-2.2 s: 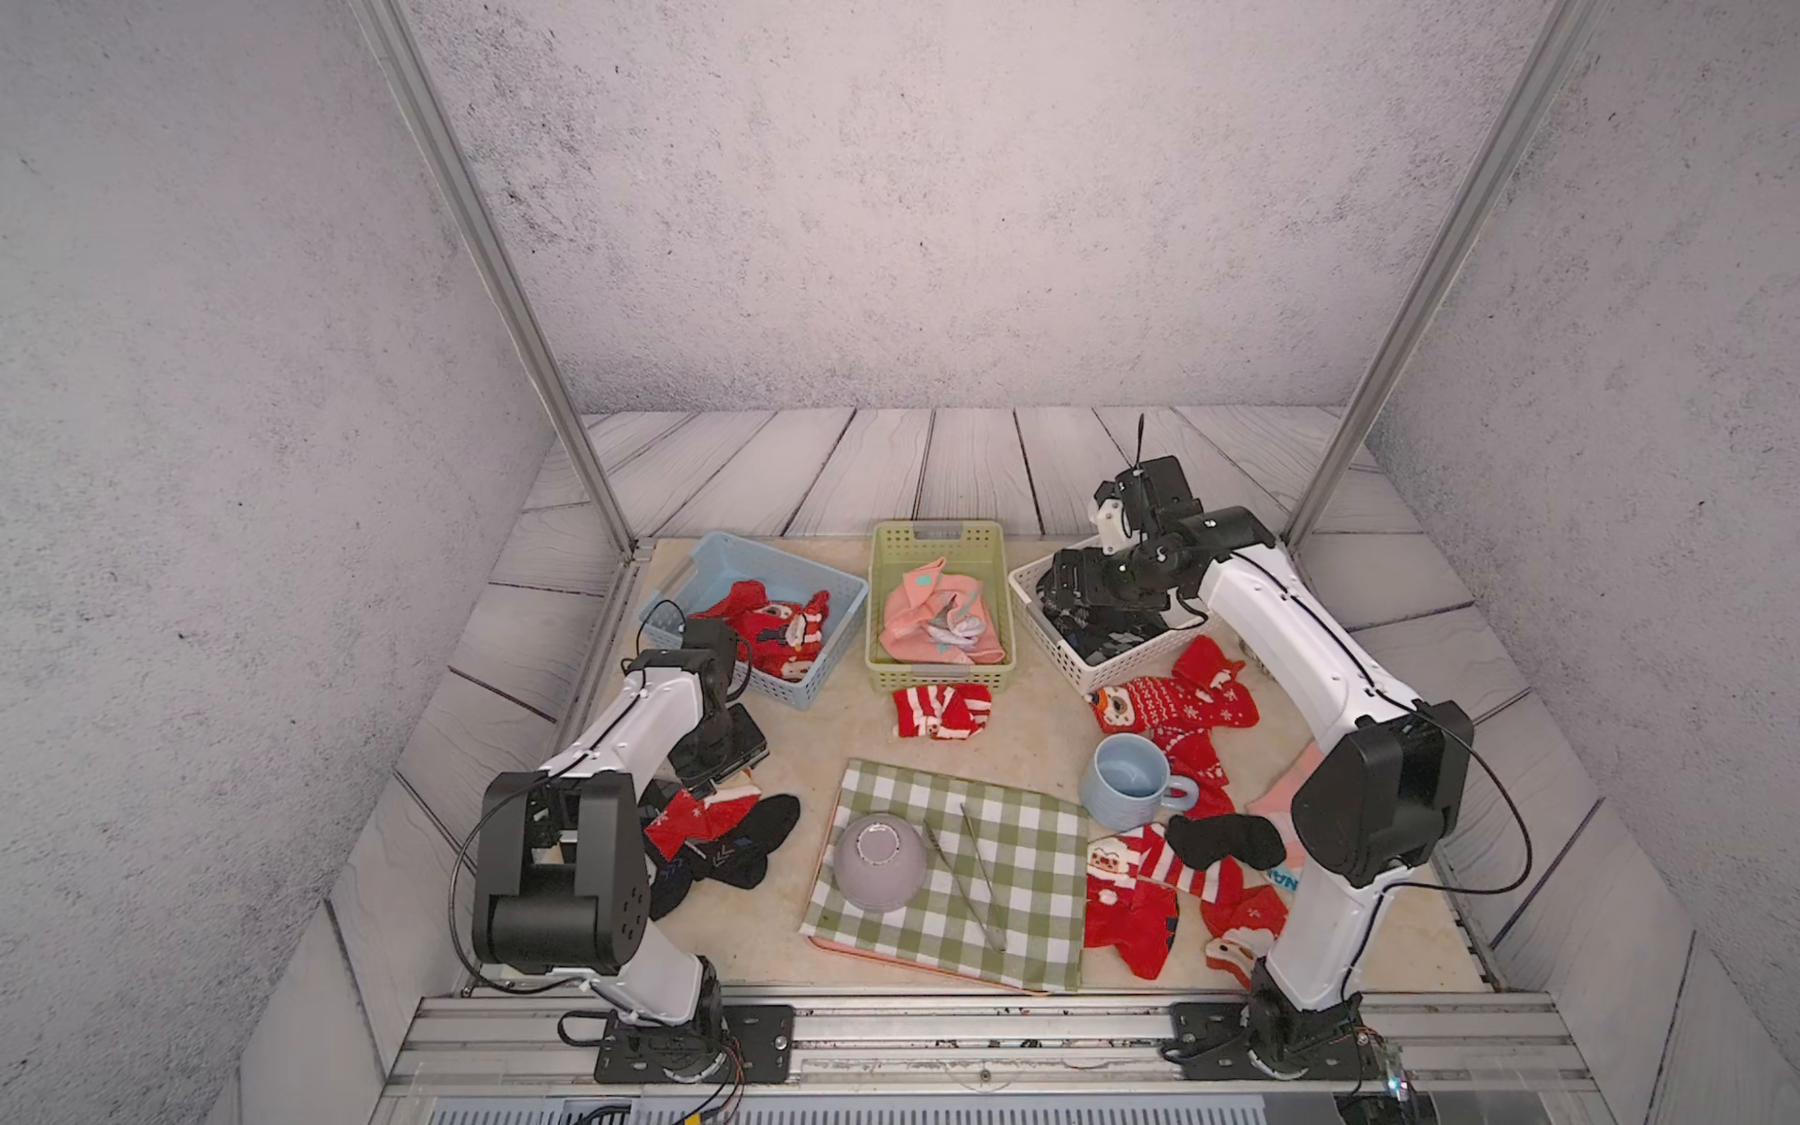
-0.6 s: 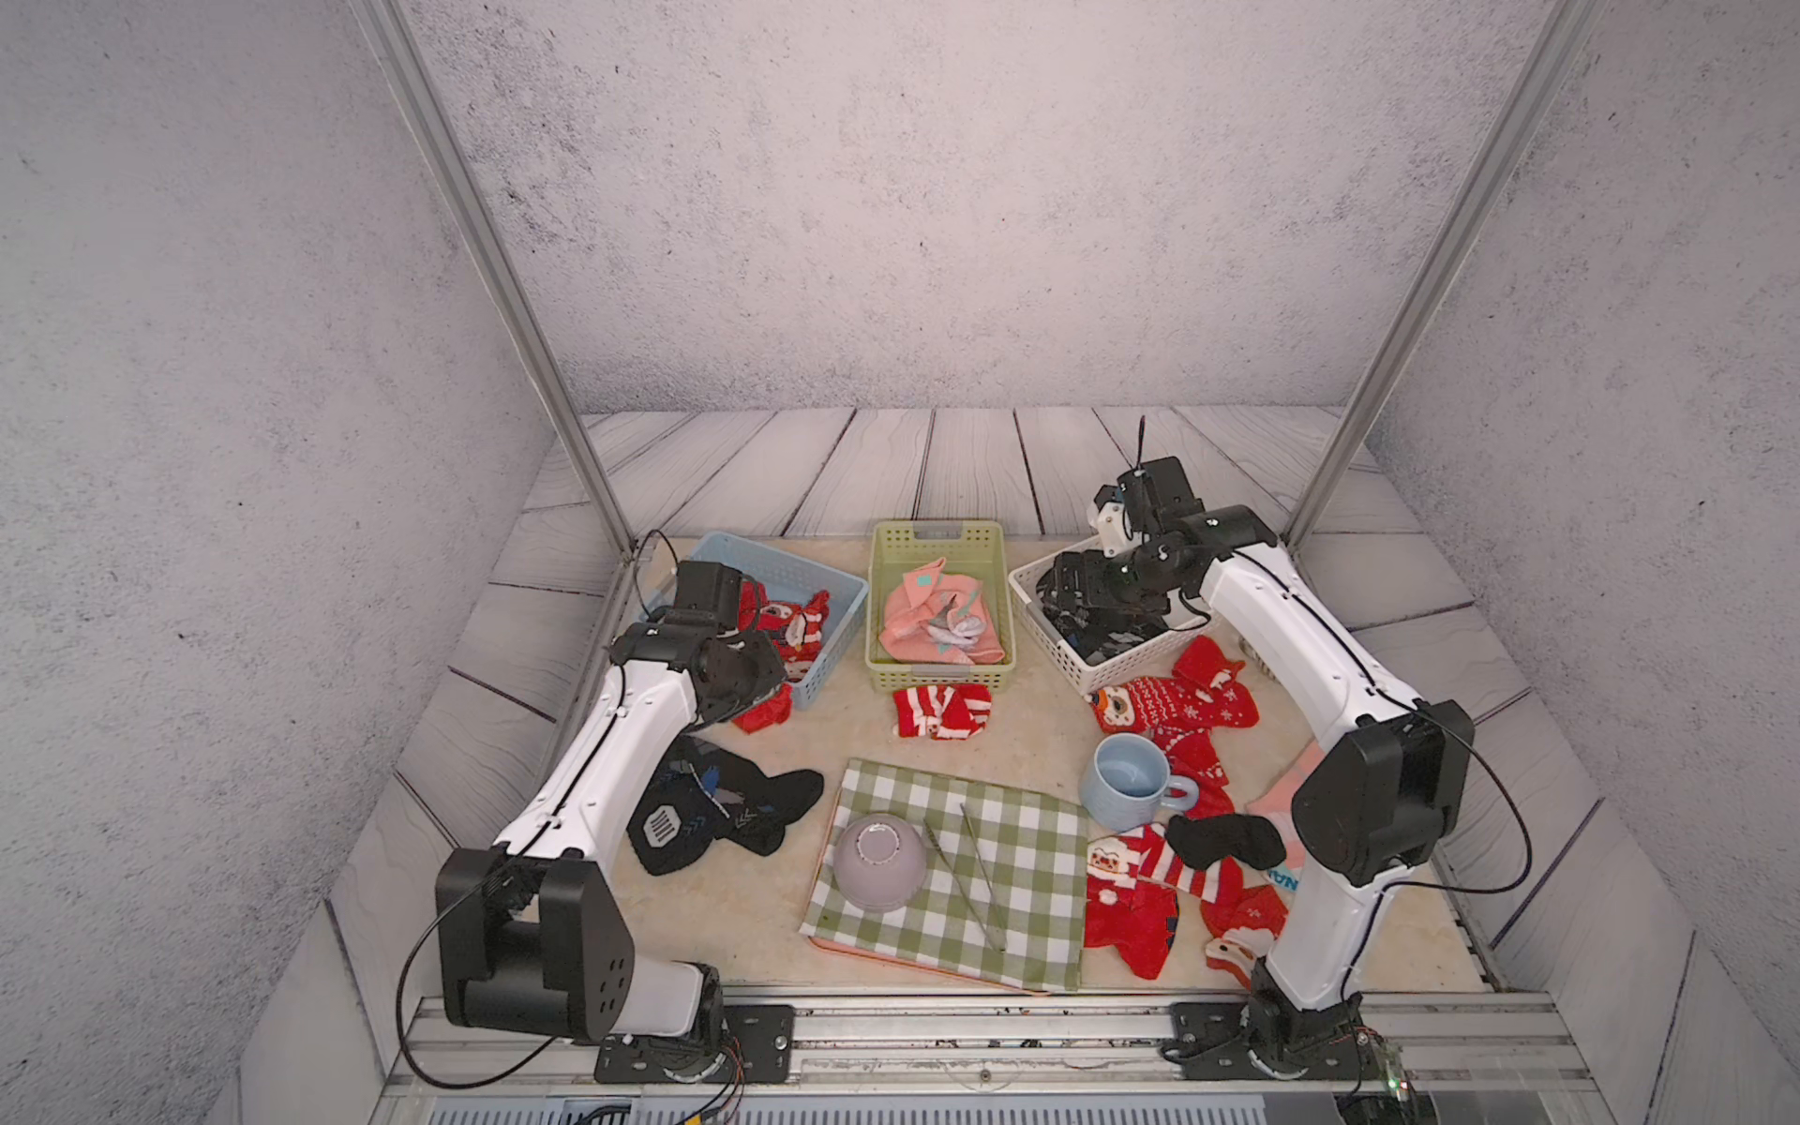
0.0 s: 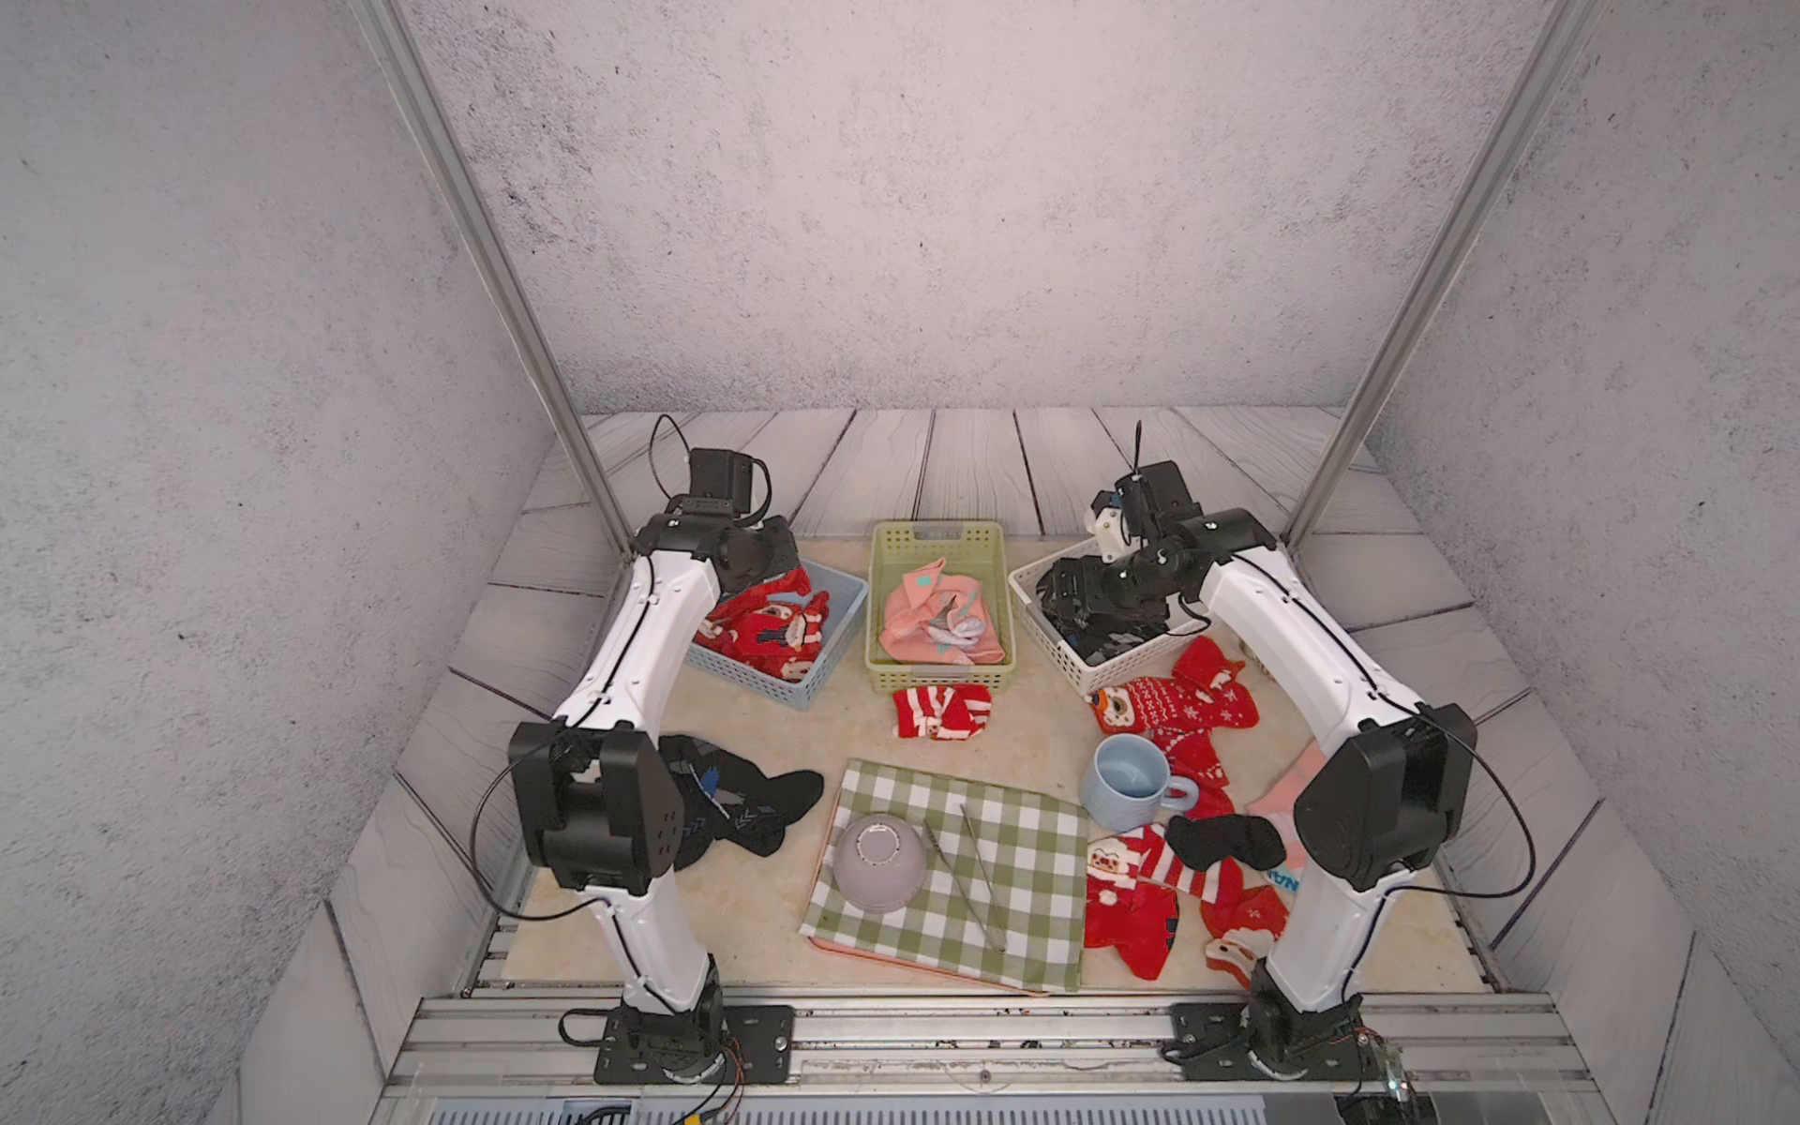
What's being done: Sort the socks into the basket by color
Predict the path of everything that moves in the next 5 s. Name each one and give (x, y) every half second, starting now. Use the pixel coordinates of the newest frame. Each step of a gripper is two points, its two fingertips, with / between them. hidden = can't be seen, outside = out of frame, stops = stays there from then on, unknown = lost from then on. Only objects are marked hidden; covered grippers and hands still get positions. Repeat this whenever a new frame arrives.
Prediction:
red sock with white trim: (765, 596) (768, 644) (768, 641) (768, 637) (768, 636) (768, 636) (768, 636) (768, 636) (768, 636) hidden hidden
plain red sock: (1207, 669) (1207, 669) (1207, 669) (1207, 669) (1207, 669) (1207, 669) (1207, 669) (1184, 646) (1128, 588) (1015, 571) (970, 571)
robot's left gripper: (775, 559)/(780, 557) (800, 624)/(805, 623) (796, 619)/(826, 609) (780, 538)/(822, 527) (794, 593)/(836, 584) (794, 612)/(836, 601) (797, 612)/(838, 601) (820, 609)/(860, 600) (892, 578)/(922, 572) (958, 573)/(980, 567) (985, 568)/(986, 568)
robot's right gripper: (1044, 602)/(1110, 606) (1056, 612)/(1124, 614) (1072, 623)/(1142, 624) (1153, 637)/(1224, 662) (1196, 642)/(1249, 680) (1189, 658)/(1238, 696) (1201, 676)/(1217, 688) (1214, 672)/(1217, 673) (1129, 601)/(1132, 602) (1013, 588)/(1015, 588) (991, 591)/(993, 591)

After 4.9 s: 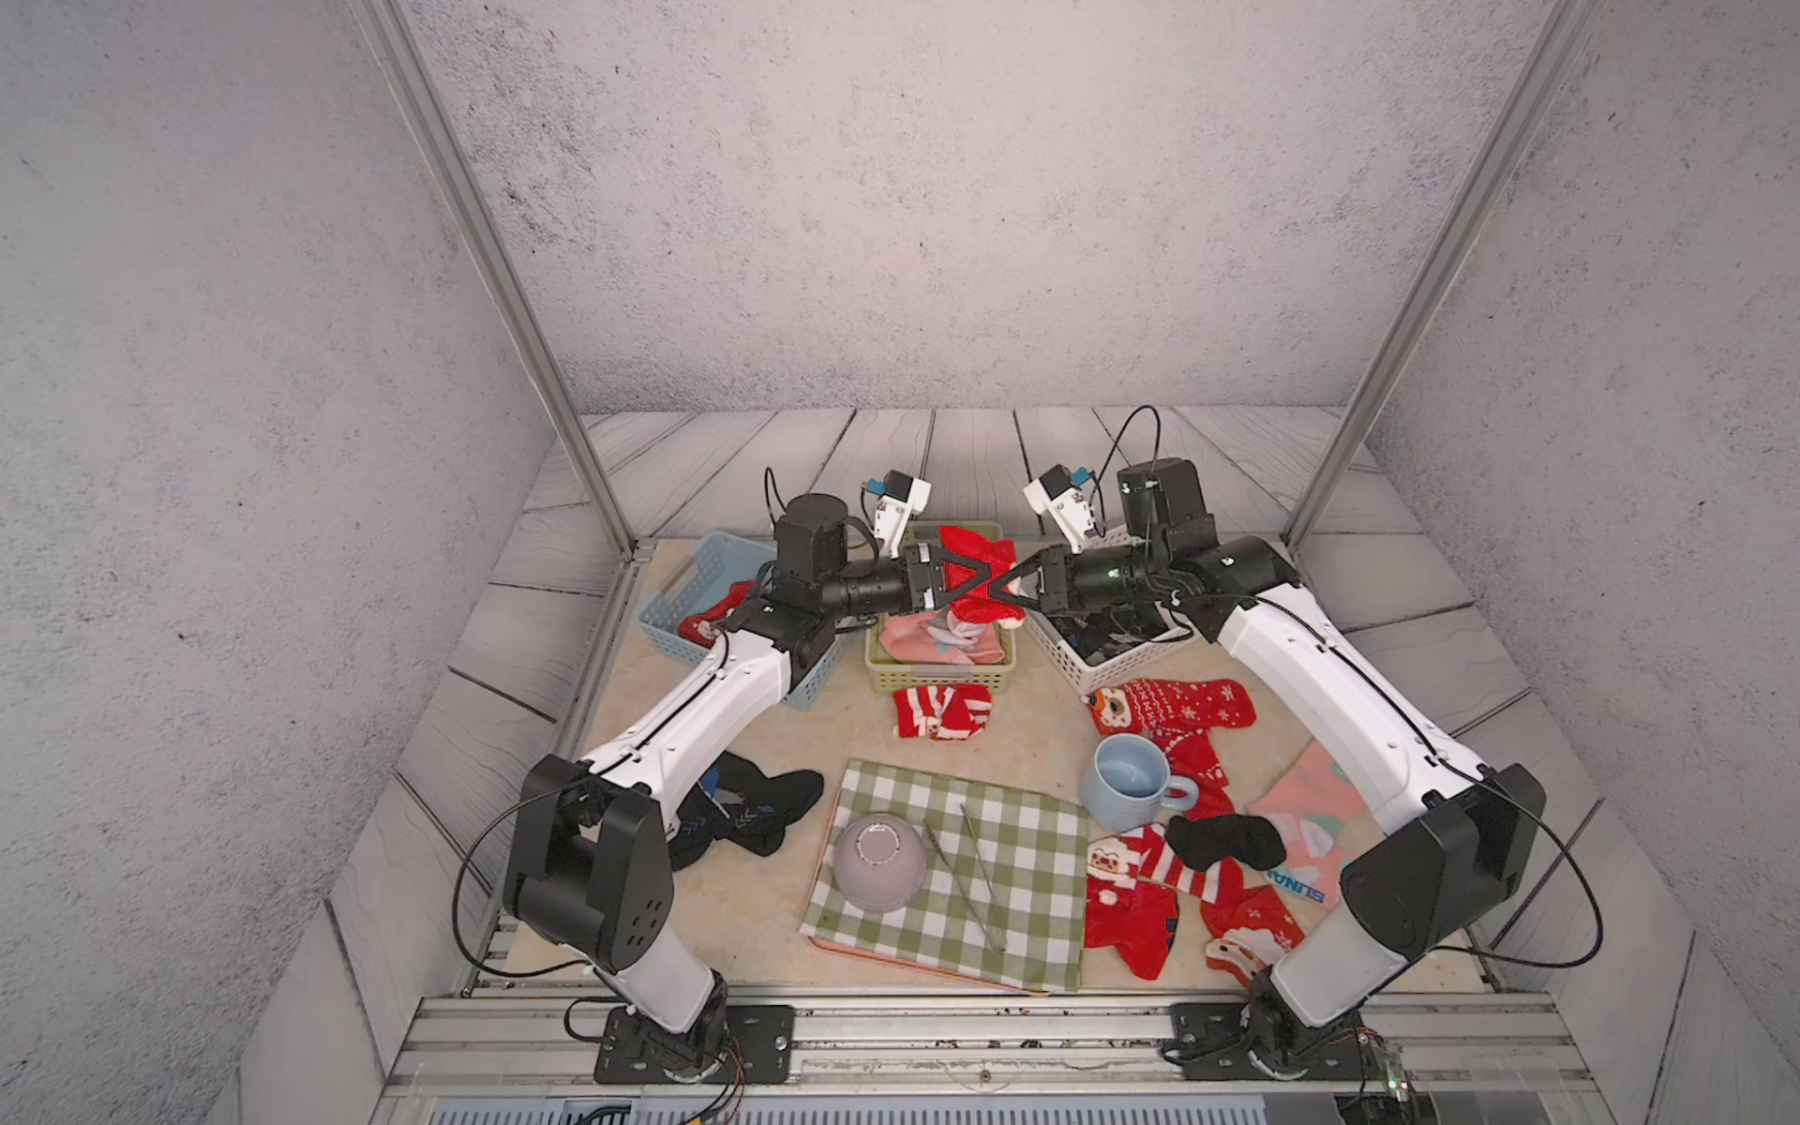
plain red sock: (979, 574) (937, 562) (804, 574) (759, 619) stops
black sock with blue marks: (692, 799) (692, 799) (692, 799) (692, 799) (692, 799) (692, 799) (692, 799) (693, 798) (700, 784) (728, 733) (811, 661)
robot's left gripper: (981, 570)/(987, 568) (939, 555)/(940, 554) (805, 559)/(807, 559) (770, 625)/(796, 616) (744, 591)/(787, 576) (708, 627)/(751, 611) (685, 735)/(730, 708) (683, 773)/(720, 745) (699, 733)/(702, 731) (721, 679)/(723, 677) (807, 620)/(810, 620)
robot's right gripper: (991, 589)/(992, 589) (982, 582)/(1023, 582) (1026, 590)/(1078, 596) (1031, 602)/(1084, 608) (1030, 601)/(1083, 607) (992, 637)/(1044, 637) (985, 657)/(1037, 655) (988, 666)/(1041, 663) (986, 664)/(1039, 660) (972, 654)/(1020, 652) (941, 616)/(977, 619)

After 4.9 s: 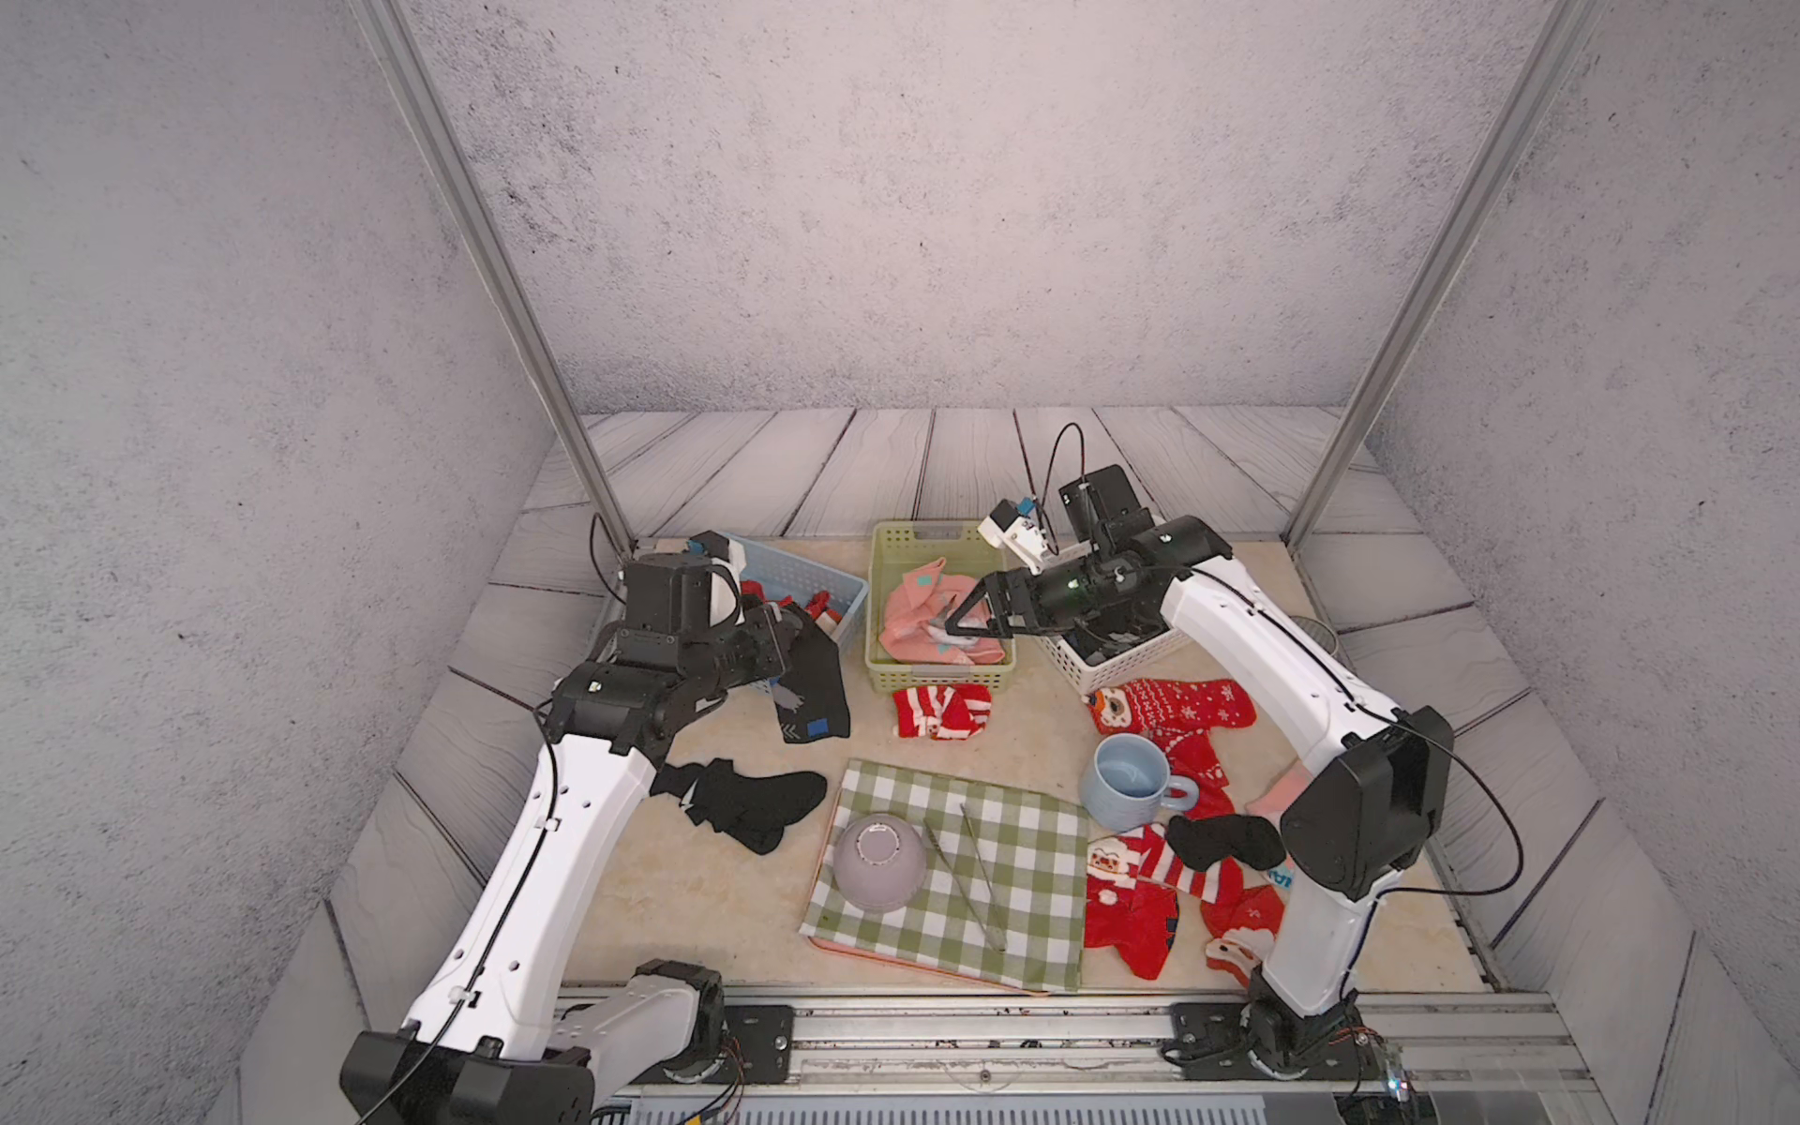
black sock with blue marks: (796, 672) (872, 619) (894, 610) (928, 608) (985, 547) (1042, 527) (1082, 549) (1114, 589) (1122, 602) stops
robot's left gripper: (787, 631)/(790, 630) (873, 582)/(875, 582) (917, 557)/(919, 557) (915, 545)/(934, 550) (886, 542)/(929, 552) (868, 560)/(914, 568) (855, 564)/(908, 573) (860, 567)/(914, 575) (862, 563)/(919, 571) stops
robot's right gripper: (949, 627)/(989, 627) (926, 584)/(949, 592) (913, 589)/(921, 592) (926, 590)/(927, 590) (988, 527)/(990, 527) (1043, 499)/(1045, 499) (1081, 538)/(1083, 538) (1110, 598)/(1113, 598) (1105, 599)/(1124, 605) (1092, 593)/(1146, 613) (1118, 573)/(1180, 597)

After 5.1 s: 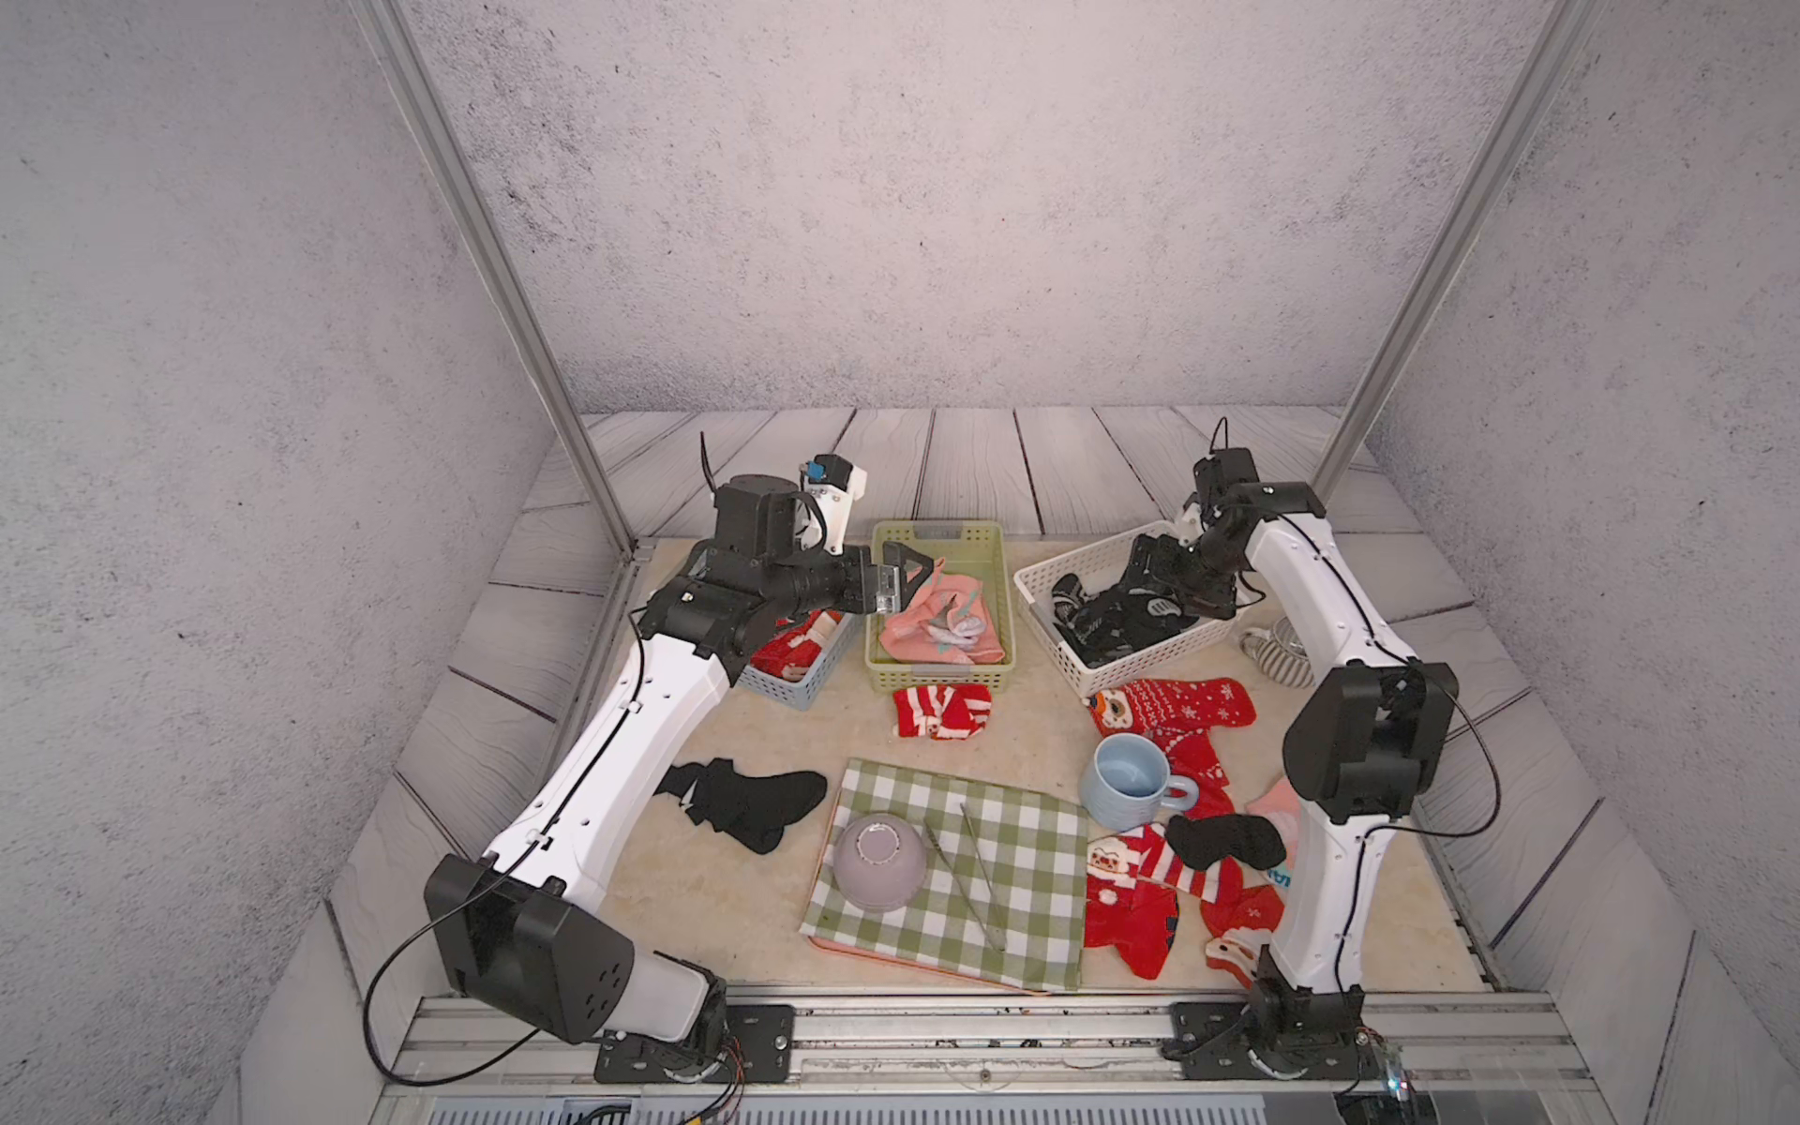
red Christmas sock with bear pattern: (1173, 706) (1173, 706) (1173, 706) (1171, 706) (1170, 704) (1176, 690) (1157, 636) (1077, 591) (1045, 579) (1014, 567) (889, 542)
robot's left gripper: (867, 558)/(930, 564) (900, 560)/(963, 572) (916, 568)/(977, 583) (912, 574)/(974, 590) (910, 576)/(972, 593) (915, 574)/(976, 593) (959, 579)/(1011, 613) (1013, 569)/(1059, 617) (1035, 560)/(1085, 610) (1051, 575)/(1054, 577) (886, 525)/(889, 526)
robot's right gripper: (1123, 585)/(1185, 610) (1164, 667)/(1234, 694) (1174, 700)/(1235, 731) (1194, 686)/(1248, 713) (1213, 698)/(1225, 705) (1227, 641)/(1229, 643) (1158, 583)/(1161, 584) (1089, 536)/(1091, 537) (1045, 530)/(1046, 531) (1038, 532)/(1047, 538) (1081, 515)/(1119, 538)

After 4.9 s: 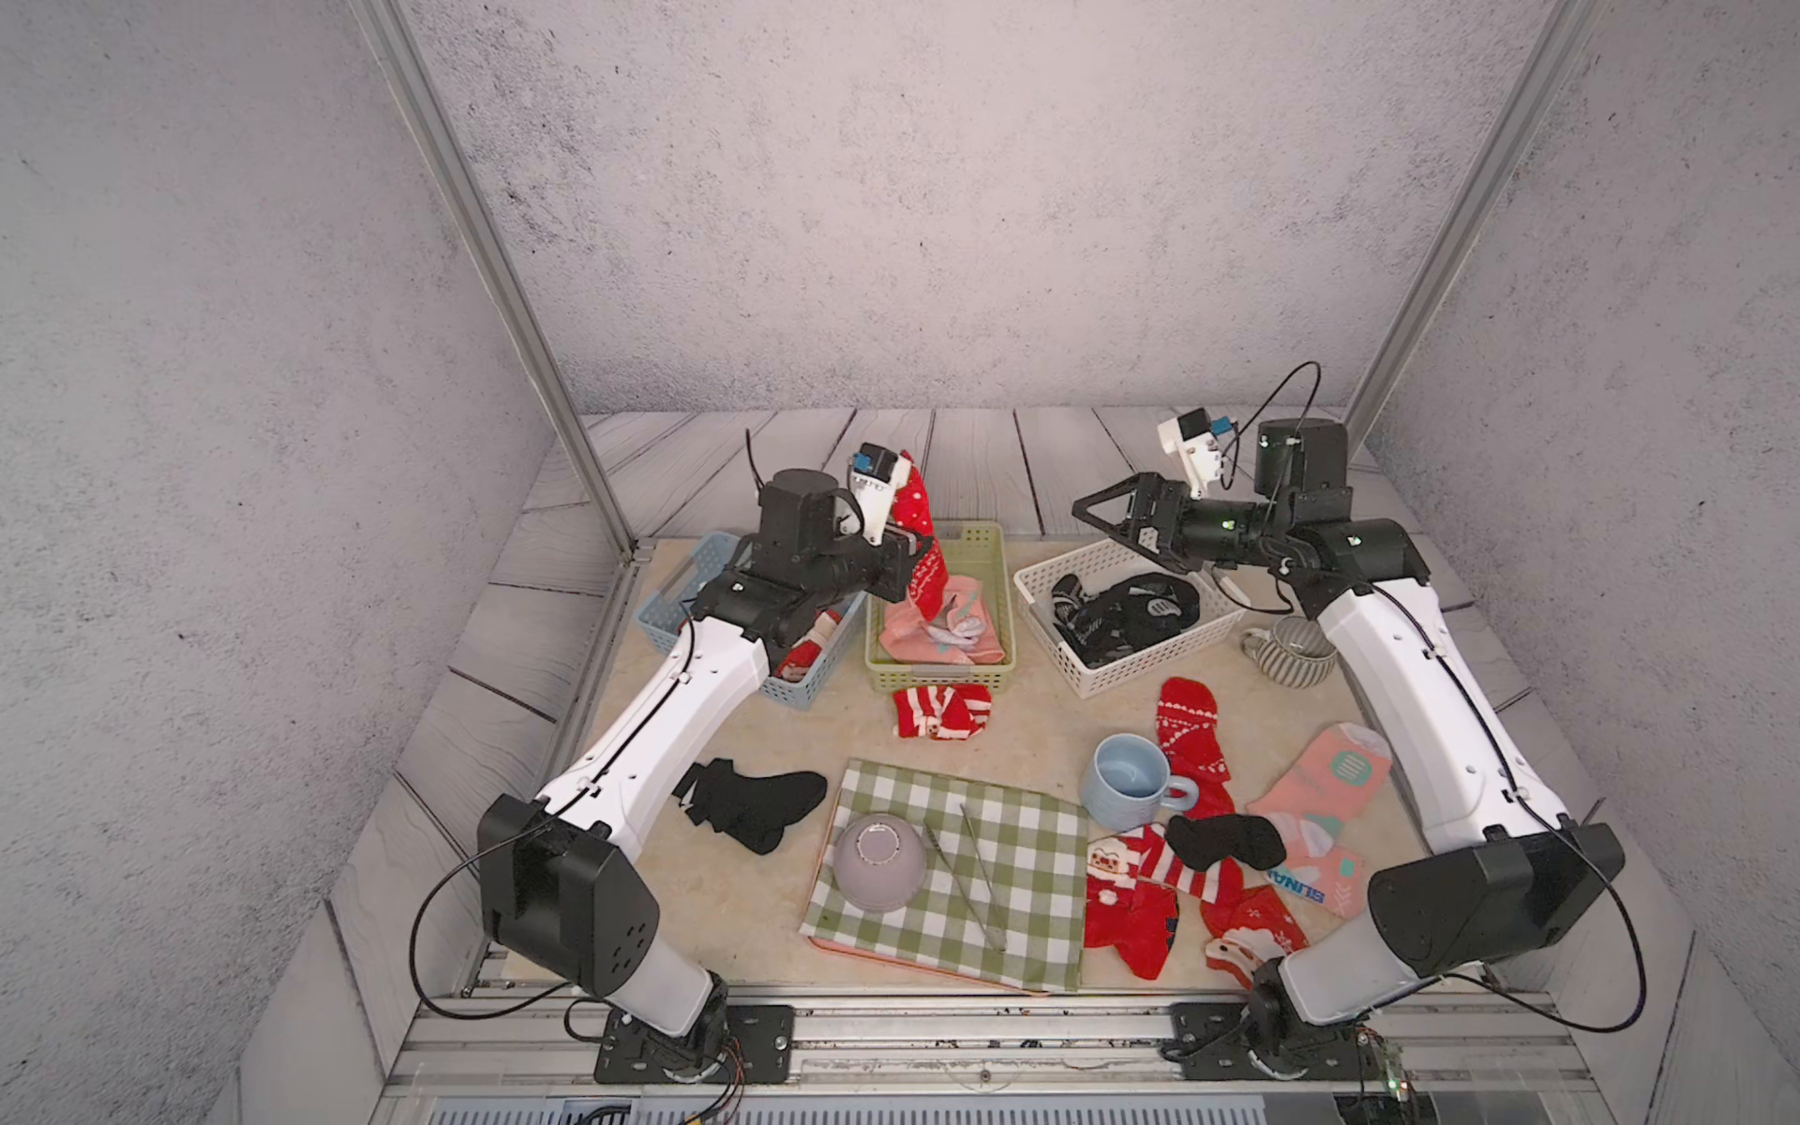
red Christmas sock with bear pattern: (917, 540) (776, 551) (757, 602) (762, 602) (771, 596) (771, 596) (771, 596) (771, 596) (771, 596) (771, 596) hidden
short black sock: (1223, 841) (1223, 841) (1223, 841) (1223, 841) (1223, 841) (1223, 841) (1223, 841) (1224, 840) (1226, 833) (1239, 796) (1225, 672)
robot's left gripper: (927, 538)/(929, 539) (786, 549)/(789, 548) (758, 614)/(760, 613) (736, 621)/(791, 594) (715, 556)/(777, 530) (790, 590)/(856, 578) (799, 591)/(866, 584) (804, 593)/(870, 585) (811, 596)/(875, 589) (833, 586)/(893, 582) (891, 584)/(945, 590)
robot's right gripper: (1072, 510)/(1108, 533) (1087, 545)/(1129, 570) (1093, 560)/(1137, 587) (1093, 558)/(1136, 584) (1091, 581)/(1139, 610) (1168, 674)/(1221, 708) (1209, 788)/(1252, 821) (1211, 818)/(1241, 846) (1232, 822)/(1234, 823) (1253, 785)/(1255, 787) (1239, 659)/(1241, 660)

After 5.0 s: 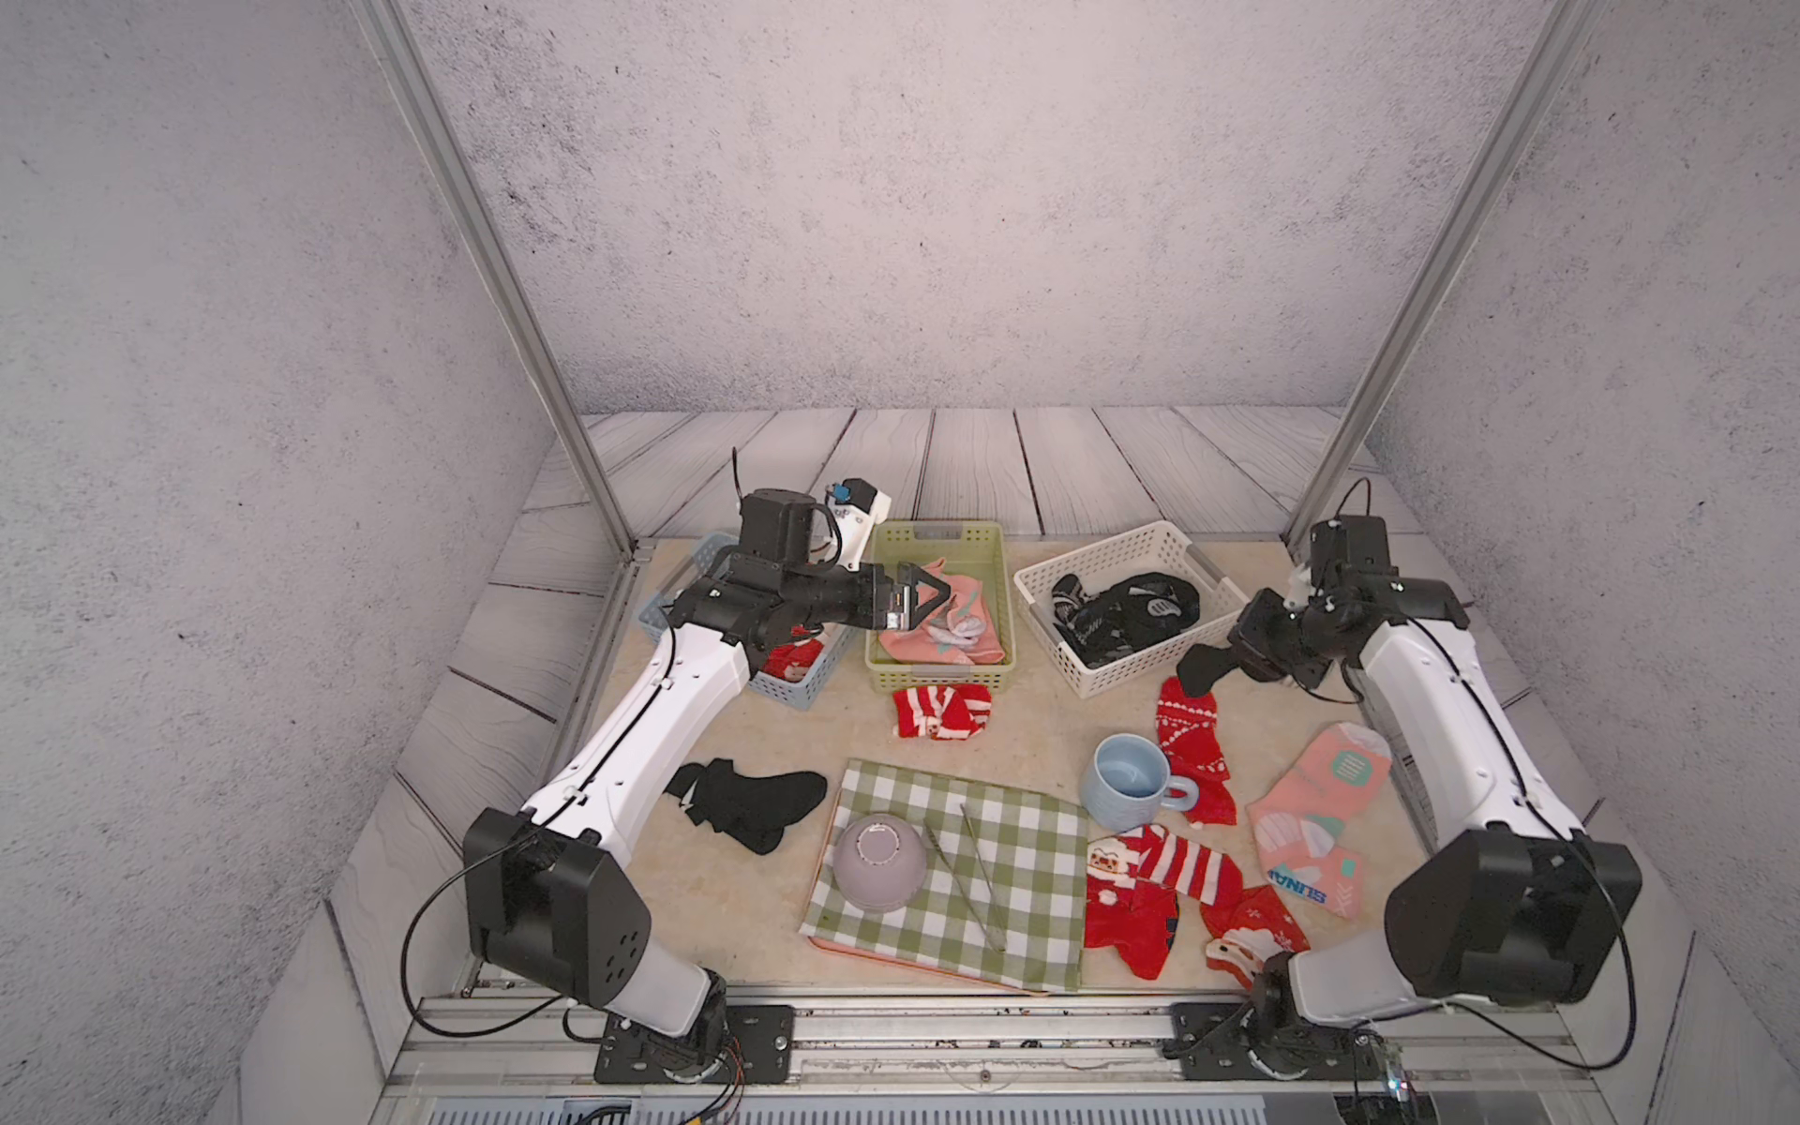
short black sock: (1223, 664) (1160, 603) (1142, 607) stops
folded red and white striped sock: (942, 712) (942, 712) (942, 712) (942, 712) (942, 712) (942, 712) (943, 712) (946, 710) (931, 678) (846, 611) (757, 592)
robot's left gripper: (893, 584)/(947, 590) (865, 595)/(927, 601) (821, 639)/(892, 640) (836, 668)/(905, 671) (903, 707)/(953, 720) (932, 720)/(977, 732) (943, 730)/(980, 741) (956, 732)/(957, 733) (943, 688)/(945, 688) (842, 593)/(844, 593) (755, 583)/(757, 583)
robot's right gripper: (1234, 649)/(1236, 650) (1160, 587)/(1162, 588) (1130, 614)/(1147, 620) (1119, 583)/(1177, 607) (1129, 561)/(1189, 589) (1124, 582)/(1183, 612) (1124, 581)/(1183, 612) (1123, 580)/(1181, 611) (1117, 581)/(1176, 611) (1113, 588)/(1172, 616) (1112, 599)/(1171, 627)

